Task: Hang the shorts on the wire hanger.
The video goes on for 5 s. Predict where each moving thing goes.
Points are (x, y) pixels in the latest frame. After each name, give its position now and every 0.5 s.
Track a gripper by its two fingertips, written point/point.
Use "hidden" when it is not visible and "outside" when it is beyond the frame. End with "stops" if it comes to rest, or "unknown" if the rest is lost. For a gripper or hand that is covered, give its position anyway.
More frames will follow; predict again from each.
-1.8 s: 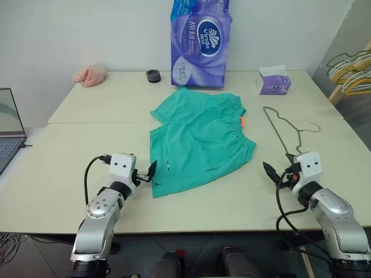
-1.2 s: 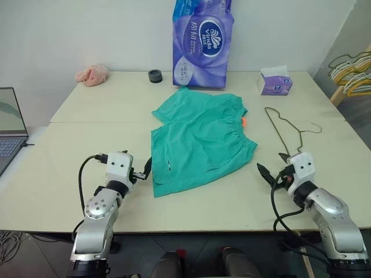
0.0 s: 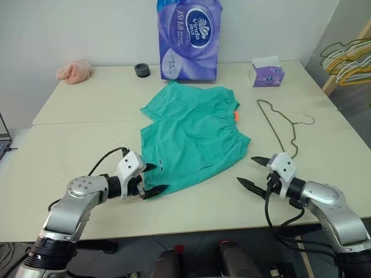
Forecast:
green shorts: (191, 137) (191, 133) (188, 130) (190, 133) (192, 136) (197, 152) (200, 167) (203, 175) (204, 180) (199, 182) (194, 182)
olive green wire hanger: (282, 126) (280, 125) (275, 123) (278, 125) (282, 126) (280, 126) (279, 125) (279, 126) (282, 126) (278, 124) (272, 122)
left gripper: (157, 167)/(169, 185) (167, 167)/(175, 177) (170, 167)/(173, 170) (170, 172)/(173, 175) (169, 177)/(172, 180) (167, 196)/(169, 199) (167, 215)/(170, 221) (173, 212)/(174, 229) (178, 176)/(183, 200) (188, 143)/(198, 165) (195, 135)/(206, 156)
right gripper: (251, 158)/(237, 177) (259, 156)/(245, 176) (260, 152)/(249, 173) (251, 153)/(244, 165) (242, 153)/(239, 158) (245, 171)/(244, 173) (252, 191)/(251, 193) (252, 192)/(264, 199) (265, 150)/(265, 166) (291, 130)/(276, 142) (292, 136)/(283, 140)

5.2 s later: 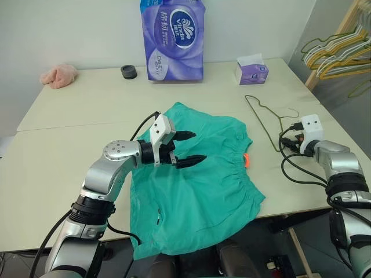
olive green wire hanger: (270, 122) (251, 116) (231, 111) (203, 122) (187, 140) (187, 141) (190, 141) (196, 149) (196, 153) (197, 153) (240, 148)
left gripper: (197, 135)/(207, 156) (177, 123)/(190, 138) (157, 110)/(172, 119) (155, 124)/(168, 134) (162, 149)/(171, 164) (167, 162)/(168, 165) (169, 162)/(170, 164) (172, 163)/(173, 166) (171, 164)/(172, 167) (173, 152)/(176, 167) (163, 141)/(170, 154)
right gripper: (285, 137)/(281, 140) (273, 130)/(270, 133) (260, 124)/(259, 126) (238, 124)/(237, 126) (222, 130)/(221, 132) (222, 132)/(222, 136) (222, 139)/(224, 156) (225, 138)/(225, 166) (225, 156)/(225, 158) (226, 161)/(225, 163) (257, 175)/(256, 177)

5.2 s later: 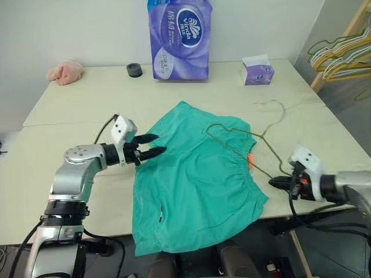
green shorts: (196, 181) (192, 181) (191, 181) (191, 181) (191, 181) (191, 181) (191, 181) (192, 179) (190, 175) (181, 183) (181, 185)
olive green wire hanger: (257, 145) (279, 162) (287, 172) (293, 174) (289, 176) (285, 175) (275, 169) (262, 152) (247, 135) (210, 145) (203, 150)
left gripper: (159, 136)/(167, 148) (177, 144)/(182, 159) (181, 145)/(185, 161) (176, 145)/(181, 160) (176, 145)/(181, 160) (176, 146)/(180, 161) (175, 146)/(180, 161) (170, 136)/(178, 151) (162, 115)/(174, 133) (167, 103)/(173, 130) (174, 127)/(172, 154)
right gripper: (269, 181)/(268, 182) (281, 199)/(281, 201) (286, 210)/(286, 212) (291, 212)/(291, 215) (285, 214)/(285, 217) (282, 213)/(282, 216) (275, 207)/(275, 209) (261, 185)/(261, 187) (251, 167)/(251, 170) (235, 168)/(235, 170) (232, 166)/(232, 169)

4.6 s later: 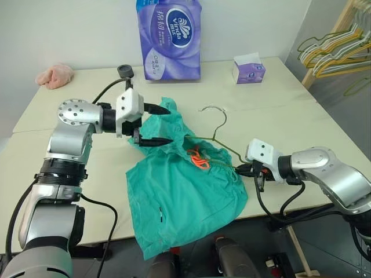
green shorts: (181, 184) (180, 185) (181, 186) (181, 186) (182, 186) (181, 186) (190, 184) (197, 182) stops
olive green wire hanger: (208, 148) (202, 150) (202, 148) (202, 147) (201, 146) (201, 144) (202, 135) (198, 139) (194, 150) (194, 151) (197, 154)
left gripper: (171, 113)/(173, 141) (175, 130)/(172, 157) (175, 148)/(175, 159) (174, 158)/(176, 161) (173, 159)/(174, 162) (173, 158)/(174, 161) (175, 155)/(176, 158) (169, 159)/(170, 161) (162, 163)/(163, 166) (162, 162)/(163, 164) (165, 166)/(166, 168)
right gripper: (235, 169)/(235, 171) (231, 166)/(231, 169) (234, 162)/(233, 166) (249, 156)/(249, 172) (270, 160)/(267, 183) (249, 169)/(245, 180) (248, 165)/(246, 169) (252, 161)/(251, 164) (251, 162)/(250, 164) (235, 155)/(234, 158) (246, 153)/(241, 171)

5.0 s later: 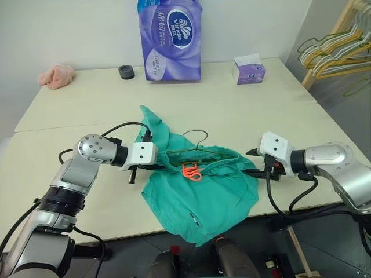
green shorts: (196, 182) (195, 182) (196, 183) (199, 184) (202, 184) (209, 185) (213, 186) (213, 185) (212, 181) (230, 175) (287, 175)
olive green wire hanger: (197, 154) (200, 157) (203, 157) (207, 157) (210, 155) (220, 154) (224, 156) (223, 154) (227, 147) (260, 142) (297, 147)
left gripper: (165, 166)/(166, 168) (168, 167)/(169, 169) (169, 161)/(170, 169) (170, 150)/(170, 168) (171, 142)/(171, 164) (159, 150)/(160, 152) (161, 148)/(162, 150) (168, 141)/(166, 154) (162, 130)/(163, 148) (171, 125)/(178, 145) (225, 131)/(228, 161)
right gripper: (246, 153)/(241, 171) (233, 164)/(231, 171) (231, 169)/(230, 172) (236, 171)/(235, 174) (240, 172)/(239, 175) (246, 176)/(245, 178) (251, 181)/(250, 183) (250, 178)/(249, 180) (251, 174)/(250, 176) (272, 175)/(271, 176) (300, 181)/(299, 183)

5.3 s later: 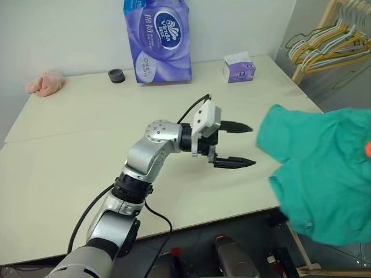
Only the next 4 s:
green shorts: (333, 174) (353, 146) (357, 160) (354, 160) (353, 157) (352, 155) (353, 169) (364, 196) (368, 248)
left gripper: (253, 130)/(256, 163) (267, 123)/(270, 159) (285, 112)/(286, 152) (314, 87)/(312, 133) (306, 87)/(307, 130) (299, 88)/(301, 127) (259, 85)/(270, 115) (140, 117)/(167, 121) (108, 144)/(134, 145)
right gripper: outside outside outside outside outside outside (328, 98)/(297, 111) (262, 127)/(241, 139) (238, 138)/(219, 148)

